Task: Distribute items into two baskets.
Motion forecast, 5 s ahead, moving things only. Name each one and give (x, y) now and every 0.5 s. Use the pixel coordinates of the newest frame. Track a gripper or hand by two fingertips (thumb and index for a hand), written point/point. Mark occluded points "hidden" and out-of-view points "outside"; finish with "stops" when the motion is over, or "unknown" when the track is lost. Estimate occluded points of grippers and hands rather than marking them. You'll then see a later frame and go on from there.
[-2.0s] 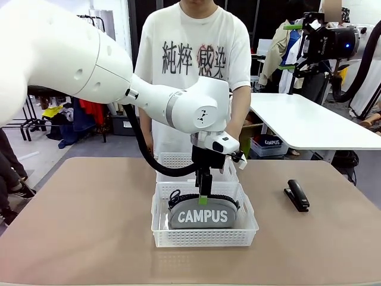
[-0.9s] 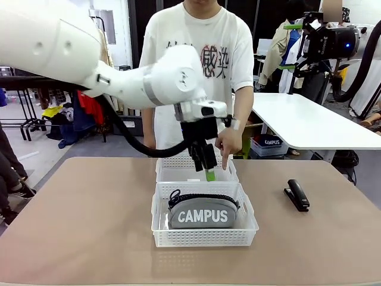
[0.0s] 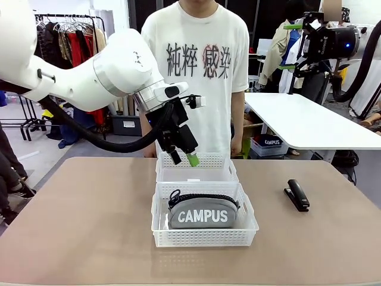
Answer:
robot's left gripper: (196, 164)/(181, 162) (193, 161)/(178, 159) (170, 110)/(153, 121) (145, 63)/(129, 84) (140, 51)/(126, 75) (140, 51)/(127, 77) (117, 28)/(112, 65) (102, 10)/(103, 50) stops

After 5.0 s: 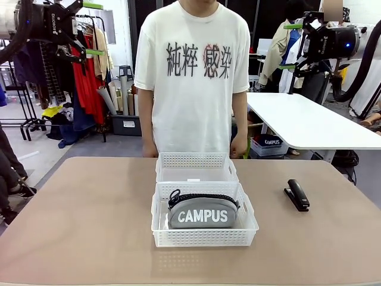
hand on the left: (157, 157)/(153, 161) (149, 157)/(145, 161) (142, 157)/(139, 161) (144, 156)/(141, 161) (148, 156)/(144, 161) (151, 157)/(148, 161) (153, 157)/(150, 161) stops
hand on the right: (231, 154)/(233, 159) (264, 136)/(289, 148) (256, 142)/(282, 157) (255, 141)/(280, 156) (255, 142)/(280, 157) (256, 142)/(279, 158) (256, 143)/(279, 159) (256, 143)/(280, 160) (257, 144)/(280, 161) stops
robot's right gripper: (280, 65)/(285, 29) (280, 65)/(285, 29) (280, 65)/(285, 29) (280, 65)/(285, 29) (280, 66)/(284, 30) (296, 92)/(284, 63) (320, 116)/(297, 103) (328, 131)/(304, 130) (327, 135)/(303, 135) (325, 135)/(302, 135) (318, 155)/(294, 155)

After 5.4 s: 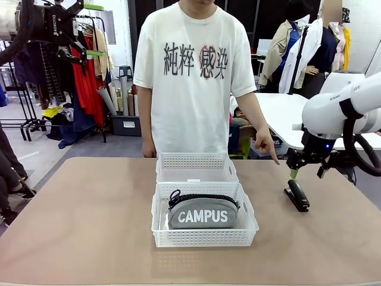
black stapler: (297, 195) (297, 195) (297, 195) (297, 195) (297, 195) (297, 196) (298, 192) (301, 181) (302, 160) (295, 125) (292, 104)
hand on the right: (257, 147)/(279, 164) (256, 146)/(278, 164) (256, 146)/(277, 164) (255, 146)/(276, 165) (254, 146)/(276, 165) (254, 146)/(275, 165) (253, 146)/(275, 164) (253, 144)/(275, 160) (248, 143)/(266, 152) (228, 153)/(232, 158) (226, 155)/(230, 159)
robot's right gripper: (318, 175)/(293, 175) (318, 186)/(292, 185) (317, 189)/(291, 187) (307, 191)/(283, 190) (308, 189)/(284, 188) (304, 192)/(289, 192) (300, 192)/(292, 191) (302, 179)/(294, 179) (305, 157)/(296, 157) (297, 123)/(287, 122) (295, 99)/(285, 98)

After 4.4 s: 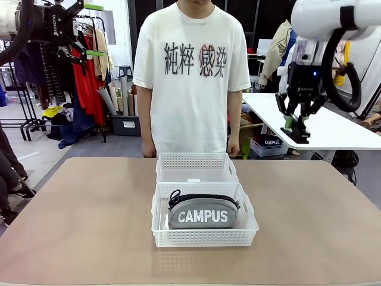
black stapler: (296, 130) (292, 104) (293, 103) (293, 102) (293, 102) (293, 102) (293, 102) (291, 104) (258, 107) (229, 110) (224, 113)
hand on the left: (155, 157)/(152, 161) (155, 157)/(152, 161) (155, 157)/(151, 161) (152, 157)/(148, 161) (147, 157)/(144, 161) (143, 157)/(140, 161) (143, 157)/(140, 161) (149, 157)/(146, 161) (153, 157)/(149, 161) stops
hand on the right: (229, 153)/(232, 157) (226, 155)/(230, 159) (225, 155)/(229, 159) (222, 143)/(227, 150) (217, 123)/(223, 134) (209, 130)/(218, 145) (208, 131)/(217, 147) (211, 130)/(218, 146) stops
robot's right gripper: (299, 129)/(289, 129) (295, 102)/(284, 101) (296, 100)/(286, 98) (296, 100)/(286, 98) (296, 100)/(286, 98) (296, 100)/(286, 98) (296, 100)/(286, 98) (293, 101)/(283, 100) (259, 100)/(252, 102) (228, 105)/(225, 108) (218, 108)/(216, 112)

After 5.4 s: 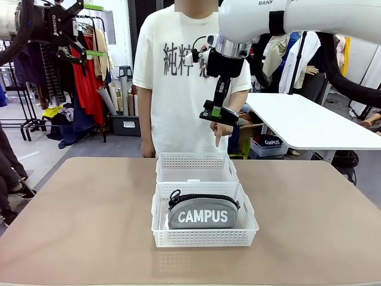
black stapler: (220, 114) (215, 123) (204, 142) (198, 157) (198, 165) (198, 169) (198, 173) stops
robot's right gripper: (218, 109)/(216, 113) (214, 117)/(212, 121) (201, 140)/(200, 145) (194, 152)/(194, 157) (195, 162)/(196, 167) (195, 163)/(196, 168) (195, 169)/(196, 173) (195, 171)/(195, 176) (195, 168)/(196, 177) (196, 162)/(197, 175) (196, 161)/(197, 174)

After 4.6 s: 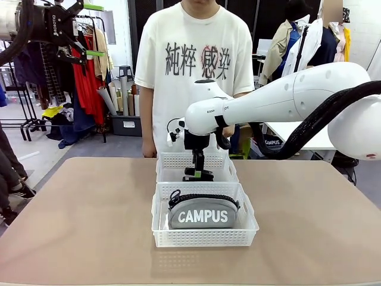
hand on the right: (214, 132)/(218, 148) (214, 132)/(218, 148) (214, 132)/(217, 148) (216, 135)/(222, 149) (227, 145)/(232, 153) (229, 153)/(233, 156) (227, 154)/(230, 158) stops
robot's right gripper: (196, 162)/(197, 174) (196, 162)/(197, 174) (197, 162)/(197, 174) (201, 150)/(197, 159) (210, 142)/(199, 143) (213, 140)/(201, 139) (215, 143)/(203, 137) (233, 109)/(222, 87) (258, 72)/(254, 42) (274, 56)/(275, 22) (277, 48)/(281, 13)

